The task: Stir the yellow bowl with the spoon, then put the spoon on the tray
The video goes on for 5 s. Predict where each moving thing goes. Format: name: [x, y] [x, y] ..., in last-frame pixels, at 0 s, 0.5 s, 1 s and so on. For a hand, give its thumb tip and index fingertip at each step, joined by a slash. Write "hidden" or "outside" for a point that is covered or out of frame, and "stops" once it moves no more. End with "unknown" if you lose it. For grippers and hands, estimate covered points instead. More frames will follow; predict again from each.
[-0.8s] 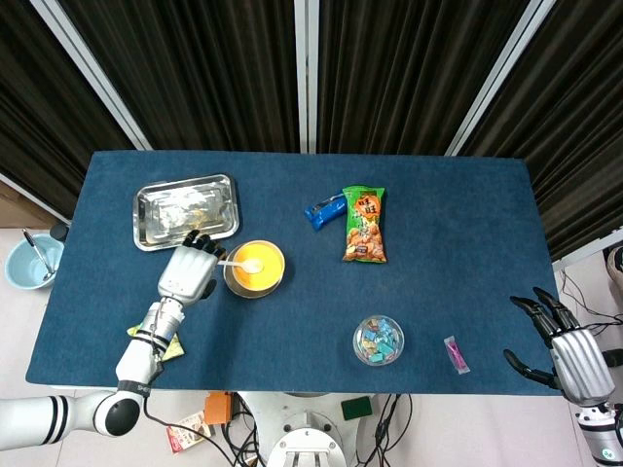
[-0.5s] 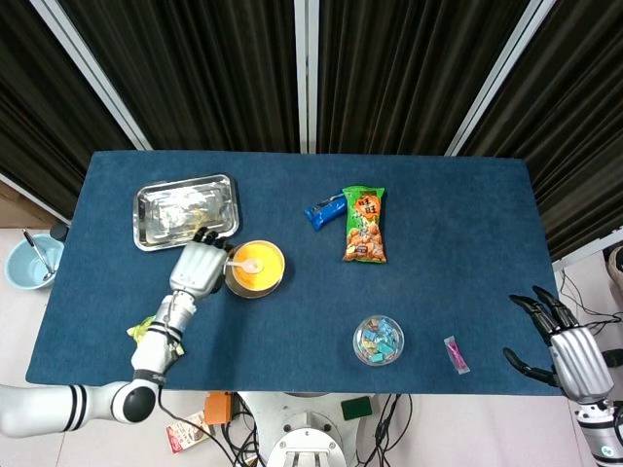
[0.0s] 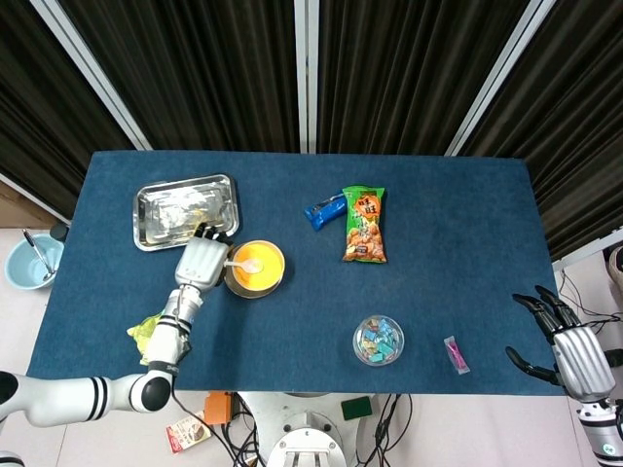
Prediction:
white plastic spoon: [243, 265] [243, 265] [243, 265] [241, 264] [241, 258] [240, 253] [239, 256] [242, 260] [237, 258] [234, 254] [232, 252]
left robot hand: [227, 267]/[232, 245] [227, 266]/[232, 245] [226, 265]/[231, 245] [229, 263]/[237, 245] [235, 257]/[246, 239] [240, 254]/[253, 236] [240, 257]/[254, 242] [237, 260]/[249, 245] [230, 258]/[237, 243] [229, 254]/[237, 237] [231, 254]/[242, 237]

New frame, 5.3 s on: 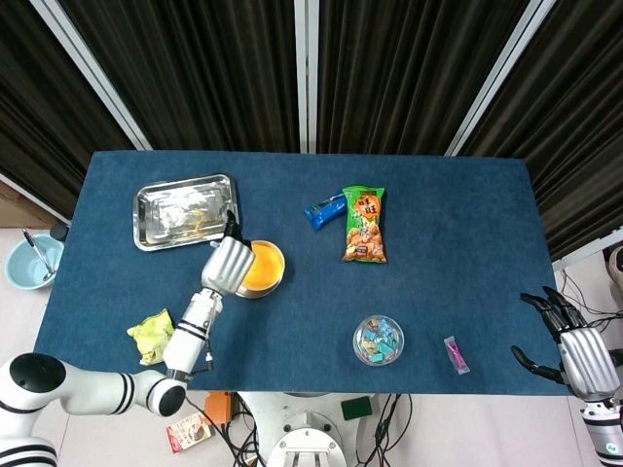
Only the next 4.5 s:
white plastic spoon: [232, 253] [240, 261] [236, 259] [235, 257] [233, 255] [228, 253] hidden [217, 231] [186, 212] [182, 213]
left robot hand: [235, 257]/[249, 242] [235, 261]/[248, 245] [229, 260]/[236, 244] [227, 258]/[234, 243] [226, 255]/[234, 238] [231, 256]/[240, 240] [235, 256]/[246, 240] [205, 236]/[209, 217] [166, 220]/[164, 199] [150, 223]/[144, 190]

